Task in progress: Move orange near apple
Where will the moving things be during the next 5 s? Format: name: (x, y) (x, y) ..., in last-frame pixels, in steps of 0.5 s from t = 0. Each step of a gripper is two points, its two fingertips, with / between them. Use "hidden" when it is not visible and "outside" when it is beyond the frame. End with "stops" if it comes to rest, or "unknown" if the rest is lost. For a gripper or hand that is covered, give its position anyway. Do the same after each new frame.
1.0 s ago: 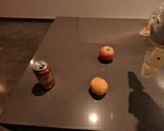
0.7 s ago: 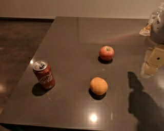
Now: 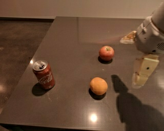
orange: (99, 86) (99, 86) (99, 86) (99, 86) (99, 86) (102, 81) (108, 71) (113, 65) (117, 63) (118, 64) (117, 64)
robot gripper: (121, 41)/(136, 87) (107, 50)/(125, 97) (94, 61)/(112, 108) (91, 68)/(106, 109) (91, 73)/(102, 101) (95, 73)/(101, 92) (102, 64)/(105, 81) (108, 59)/(109, 74) (112, 57)/(111, 70) (112, 58)/(111, 70) (112, 58)/(110, 70)

